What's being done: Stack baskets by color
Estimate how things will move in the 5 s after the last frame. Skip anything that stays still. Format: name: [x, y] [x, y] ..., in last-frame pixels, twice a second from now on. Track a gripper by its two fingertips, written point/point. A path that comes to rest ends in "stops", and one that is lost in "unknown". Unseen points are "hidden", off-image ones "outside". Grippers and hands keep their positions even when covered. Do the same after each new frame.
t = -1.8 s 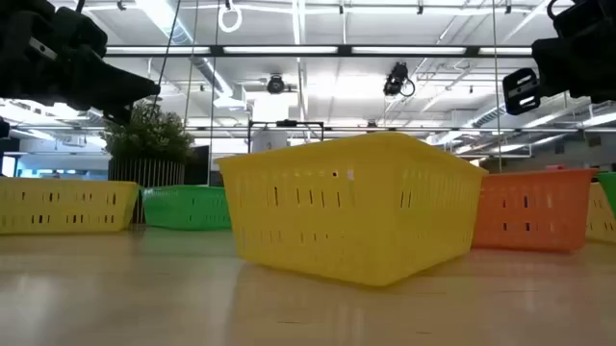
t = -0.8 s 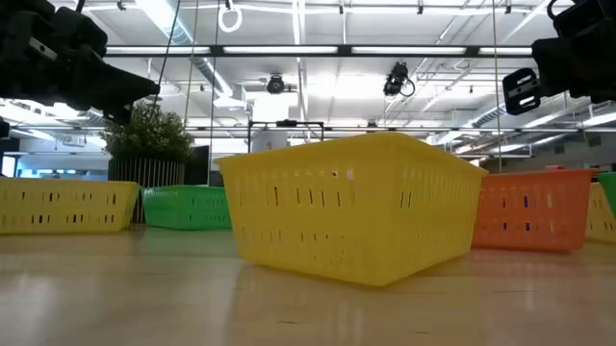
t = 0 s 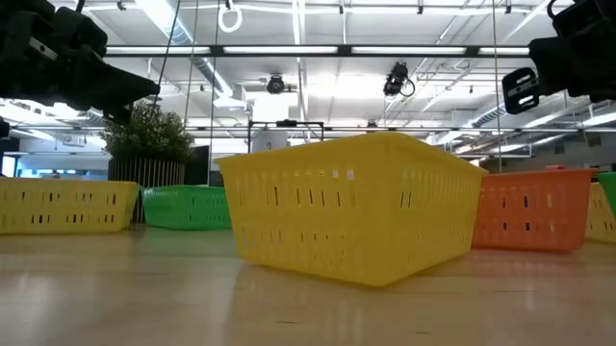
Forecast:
yellow plastic basket: [352, 207] [352, 207] [352, 207] [352, 207] [352, 207] [352, 207] [367, 205] [261, 120] [169, 112] [164, 180] [166, 204]
robot's right gripper: [528, 47]/[525, 48] outside [483, 9]/[482, 11] [409, 0]/[409, 2] [411, 2]/[381, 26] [479, 167]/[417, 164] [452, 195]/[430, 193] [273, 38]/[272, 40] [109, 73]/[111, 73] [129, 178]/[132, 178] [103, 174]/[124, 174]

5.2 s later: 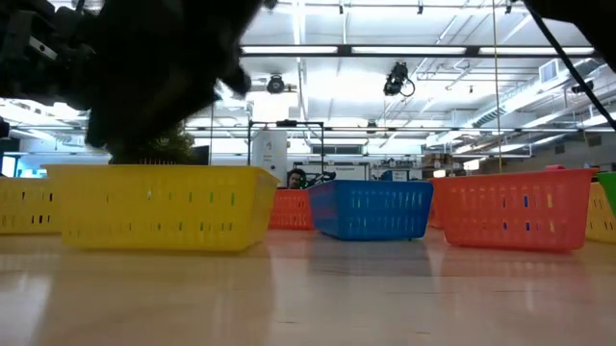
blue plastic basket: [371, 210] [371, 210] [371, 210] [366, 208] [360, 206] [361, 161] [405, 106] [439, 153] [406, 203] [401, 211] [407, 211]
orange plastic basket: [514, 210] [514, 210] [514, 210] [515, 210] [515, 210] [516, 210] [516, 210] [507, 210] [491, 209] stops
robot's right gripper: [94, 136]/[124, 139] [291, 98]/[298, 91] [299, 115]/[318, 126] [300, 182]/[322, 182] [318, 211]/[332, 208] [361, 165]/[361, 164] [437, 17]/[435, 18] [444, 193]/[443, 193] [412, 221]/[412, 221] [408, 221]/[406, 220] [405, 133]/[392, 137]

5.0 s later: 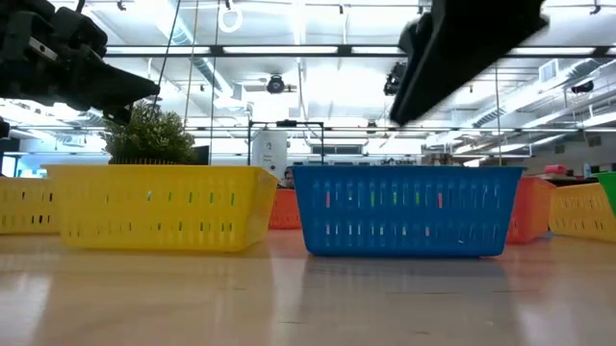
green plastic basket: [613, 198] [613, 198] [613, 198] [602, 204] [581, 205] [565, 194] [559, 192] [564, 201] [570, 209] stops
robot's right gripper: [405, 120]/[393, 126] [595, 72]/[566, 86] outside outside outside outside outside outside outside [566, 71]/[550, 78] [511, 151]/[508, 155]

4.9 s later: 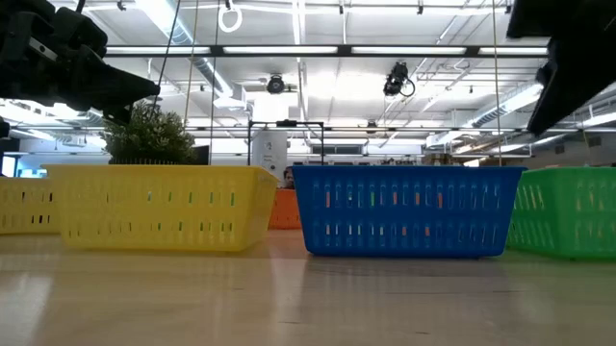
orange plastic basket: hidden hidden hidden hidden [438, 195] [393, 81] hidden hidden hidden hidden hidden
robot's right gripper: [532, 136]/[528, 140] [469, 167]/[464, 169] [498, 173]/[478, 171] [501, 210]/[481, 203] [461, 200]/[459, 200] [396, 67]/[395, 67] outside outside outside outside outside

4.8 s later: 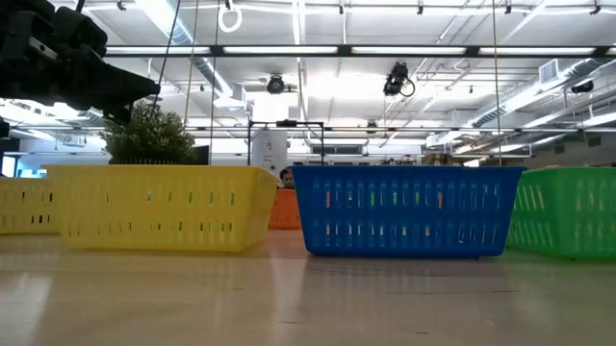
robot's right gripper: outside outside outside outside [339, 95]/[337, 106] [350, 158]/[355, 156] [372, 176]/[375, 174] [348, 166]/[357, 170] [329, 149]/[328, 152] [389, 155]/[388, 156] [504, 140]/[515, 140]

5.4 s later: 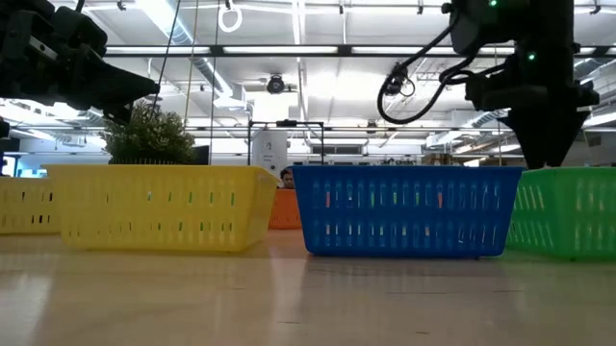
yellow plastic basket: hidden hidden [551, 177] [381, 102] [249, 86] [205, 118] [178, 140] [175, 166] [168, 197] stops
robot's right gripper: [536, 175]/[556, 171] [536, 207]/[556, 202] [546, 186]/[547, 186] [404, 60]/[404, 61] [180, 26]/[181, 27] [197, 90]/[198, 91] [195, 122]/[198, 122] [183, 123]/[195, 125] [268, 74]/[268, 77] [400, 130]/[402, 130] [489, 158]/[481, 154]

